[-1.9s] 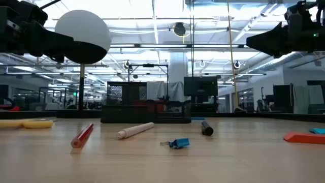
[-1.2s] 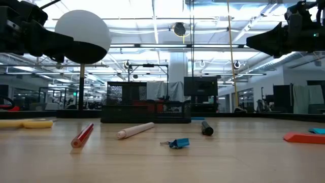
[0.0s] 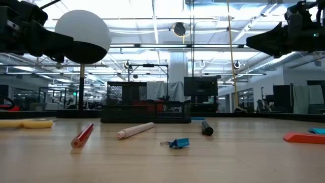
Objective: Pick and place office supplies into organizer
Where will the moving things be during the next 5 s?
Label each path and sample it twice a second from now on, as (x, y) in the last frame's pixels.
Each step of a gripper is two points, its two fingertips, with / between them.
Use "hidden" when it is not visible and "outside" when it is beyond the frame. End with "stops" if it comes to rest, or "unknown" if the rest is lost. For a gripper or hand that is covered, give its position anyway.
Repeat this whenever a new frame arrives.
robot's left gripper: (78, 44)/(74, 41) (78, 44)/(74, 41) (78, 44)/(74, 41) (82, 46)/(79, 44) (82, 38)/(80, 31) (82, 35)/(80, 26) (83, 36)/(81, 28) (81, 22)/(79, 14) (78, 8)/(74, 0) outside outside
robot's right gripper: (245, 47)/(245, 50) (245, 47)/(245, 50) (245, 47)/(245, 49) (245, 43)/(245, 49) (247, 30)/(246, 42) (247, 29)/(246, 40) (247, 28)/(246, 40) (250, 18)/(247, 31) (255, 1)/(251, 14) outside/(243, 7) outside

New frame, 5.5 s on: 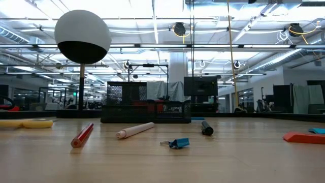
robot's right gripper: outside outside (198, 6)/(201, 14) (196, 37)/(199, 42) (196, 63)/(198, 65) (197, 78)/(197, 79) (198, 84)/(197, 85) (195, 96)/(194, 97) (195, 108)/(194, 109) (192, 115)/(191, 116) (195, 119)/(194, 119)

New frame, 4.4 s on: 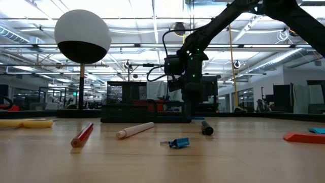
robot's right gripper: (193, 115)/(193, 115) (193, 118)/(193, 118) (200, 120)/(199, 120) (200, 120)/(199, 120) (199, 120)/(199, 120) (199, 112)/(199, 112) (198, 105)/(198, 105) (198, 104)/(198, 105) (200, 106)/(199, 107) (207, 114)/(207, 115) (205, 119)/(204, 119)

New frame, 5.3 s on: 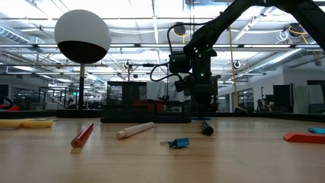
blue pencil: (185, 118) (185, 118) (185, 118) (185, 118) (185, 118) (185, 118) (188, 115) (185, 108) (177, 93) (167, 81) (158, 58)
robot's right gripper: (208, 122)/(207, 121) (206, 123)/(205, 122) (206, 123)/(206, 122) (206, 122)/(206, 122) (206, 122)/(206, 122) (206, 118)/(206, 118) (209, 114)/(209, 114) (203, 107)/(203, 107) (191, 92)/(191, 92) (181, 82)/(181, 82) (167, 60)/(168, 61)

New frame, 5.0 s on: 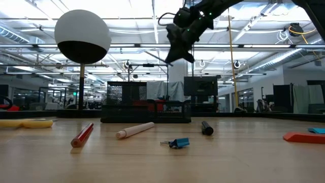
blue pencil: (158, 58) (146, 26) (139, 3) hidden hidden hidden hidden hidden hidden hidden hidden
robot's right gripper: (167, 60)/(168, 61) (151, 28)/(151, 29) (141, 3)/(141, 4) outside outside outside outside outside outside outside outside

